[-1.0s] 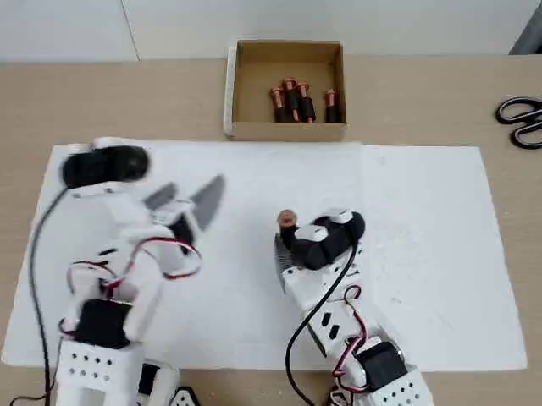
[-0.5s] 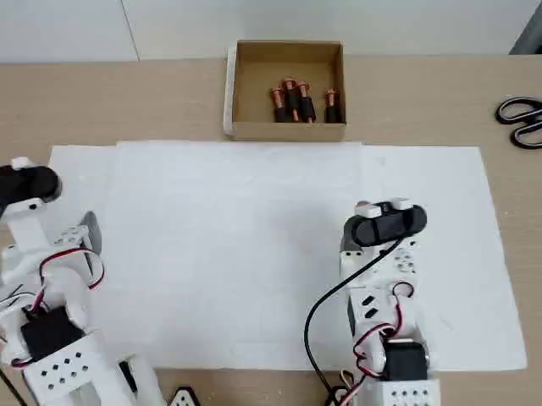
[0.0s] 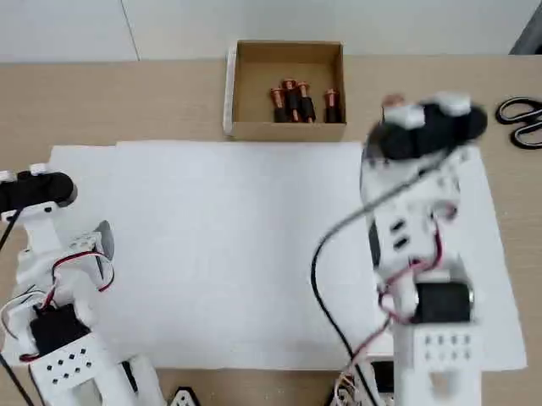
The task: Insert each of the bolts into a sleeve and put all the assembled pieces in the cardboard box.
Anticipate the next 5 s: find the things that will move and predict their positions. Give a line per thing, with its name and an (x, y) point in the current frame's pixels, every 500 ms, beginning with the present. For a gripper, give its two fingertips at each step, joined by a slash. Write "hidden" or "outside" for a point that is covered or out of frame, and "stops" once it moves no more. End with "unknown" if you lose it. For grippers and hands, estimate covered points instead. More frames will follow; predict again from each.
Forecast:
copper bolt with black sleeve: (392, 122) (305, 63) (273, 69) (252, 88) (250, 101) hidden (250, 103) stops
left gripper: (61, 239)/(106, 221) (65, 245)/(109, 228) (69, 252)/(113, 235) (69, 252)/(114, 235) (69, 252)/(115, 236) (68, 242)/(115, 228) (94, 237)/(148, 232) (98, 234)/(159, 232) (98, 228)/(160, 223) (103, 226)/(163, 220) (124, 241)/(175, 239)
right gripper: (375, 127)/(403, 124) (296, 68)/(314, 63) (264, 74)/(281, 69) (245, 92)/(260, 86) (242, 88)/(270, 79) (251, 54)/(285, 44) (308, 24)/(357, 14) (391, 56)/(453, 44) (403, 148)/(457, 144) (406, 225)/(451, 227) (378, 244)/(410, 243)

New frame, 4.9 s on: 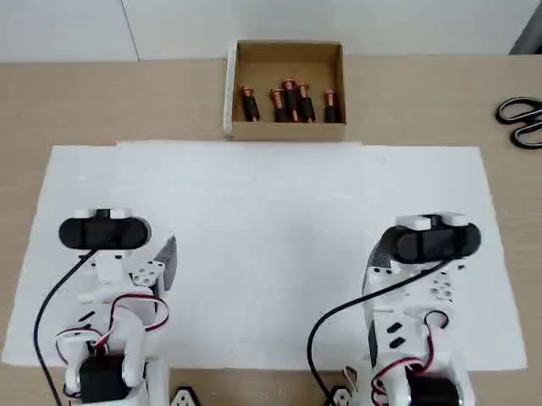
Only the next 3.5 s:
left gripper: (121, 238)/(174, 235) (134, 256)/(182, 255) stops
right gripper: (380, 240)/(413, 239) (369, 257)/(395, 257) (371, 258)/(389, 258) stops

